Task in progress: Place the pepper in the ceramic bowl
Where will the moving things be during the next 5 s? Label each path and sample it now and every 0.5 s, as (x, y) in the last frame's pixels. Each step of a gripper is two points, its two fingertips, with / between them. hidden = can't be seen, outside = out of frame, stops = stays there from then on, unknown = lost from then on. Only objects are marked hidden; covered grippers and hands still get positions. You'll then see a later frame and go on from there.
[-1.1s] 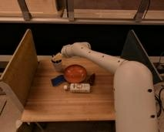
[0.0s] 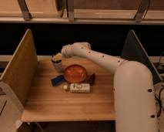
robot's right gripper: (53, 59)/(62, 48) (53, 59)/(62, 48) (53, 59)/(62, 48) (71, 58)/(81, 47) (88, 59)/(101, 49) (84, 60)/(97, 51) (87, 68)/(100, 60) (88, 73)/(100, 65) (89, 75)/(102, 68) (90, 79)/(103, 73) (87, 80)/(99, 75)

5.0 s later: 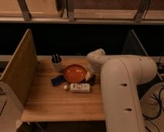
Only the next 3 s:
dark red pepper: (93, 80) (94, 76) (95, 72) (95, 66) (87, 60) (78, 66) (78, 67)
robot's right gripper: (87, 80)/(99, 75) (88, 80)/(95, 78) (92, 77)/(94, 76) (95, 64)/(97, 63) (85, 58)/(87, 57) (75, 67)/(78, 65) (72, 69)/(80, 62)

